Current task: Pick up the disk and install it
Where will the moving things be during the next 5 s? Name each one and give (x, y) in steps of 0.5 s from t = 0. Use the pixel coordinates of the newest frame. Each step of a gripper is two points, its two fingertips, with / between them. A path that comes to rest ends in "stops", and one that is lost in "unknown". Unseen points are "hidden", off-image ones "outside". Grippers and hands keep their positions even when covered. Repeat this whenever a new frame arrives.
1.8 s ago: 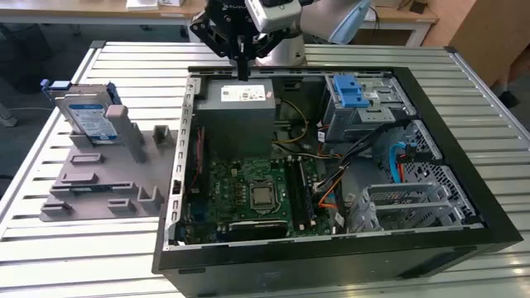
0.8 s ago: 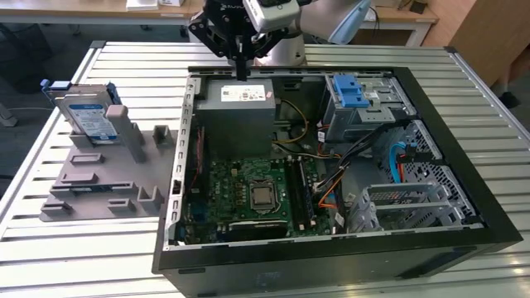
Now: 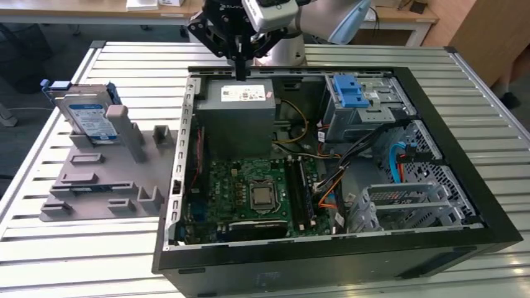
gripper: (244, 80)/(243, 79) (242, 80)/(241, 80) (240, 80)/(239, 80) (239, 79)/(239, 79) (238, 79)/(238, 79) (238, 78)/(237, 78) (237, 78)/(236, 78) (235, 78)/(234, 78) stops

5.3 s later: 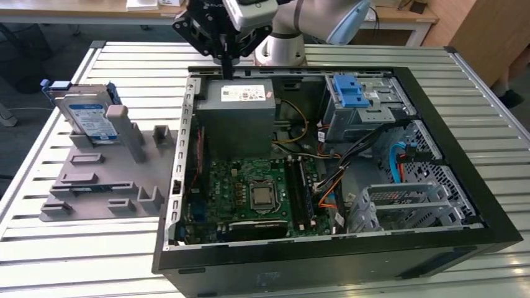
gripper: (231, 79)/(231, 79) (230, 79)/(230, 79) (229, 79)/(229, 79) (227, 79)/(227, 79) (226, 79)/(226, 79) (225, 79)/(225, 79) (224, 79)/(223, 79) (222, 79)/(221, 79) (220, 80)/(220, 80) (219, 80)/(218, 80) (216, 80)/(216, 80)

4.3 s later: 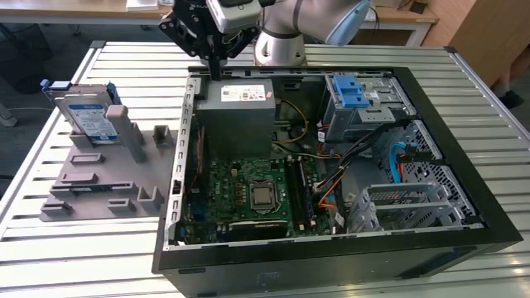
gripper: (219, 80)/(219, 80) (217, 80)/(217, 80) (214, 80)/(214, 80) (212, 80)/(211, 80) (208, 80)/(207, 80) (206, 78)/(206, 78) (204, 76)/(204, 76) (203, 76)/(203, 76) stops

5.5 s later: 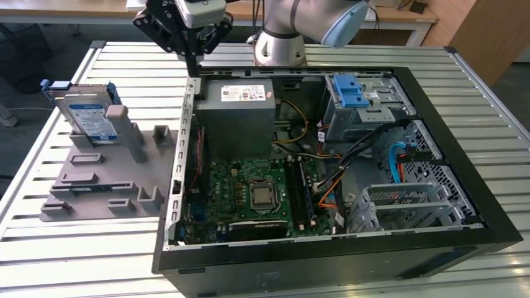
gripper: (198, 76)/(197, 76) (197, 76)/(196, 76) (195, 75)/(195, 75) (194, 75)/(194, 75) (193, 75)/(193, 75) (191, 74)/(191, 74) (188, 73)/(188, 73) (185, 73)/(184, 73) (182, 72)/(182, 72) stops

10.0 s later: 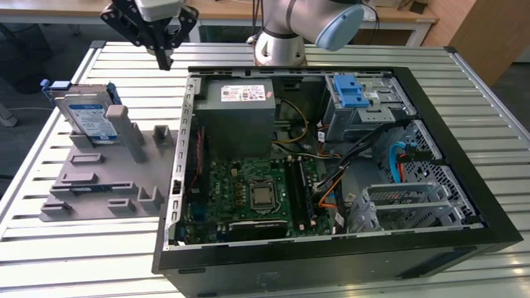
gripper: (169, 70)/(169, 70) (167, 70)/(167, 70) (165, 69)/(165, 69) (163, 69)/(163, 69) (162, 69)/(161, 69) (160, 69)/(159, 69) (158, 69)/(157, 69) (155, 69)/(155, 69) (153, 68)/(152, 68) (150, 68)/(149, 68) (147, 68)/(147, 68)

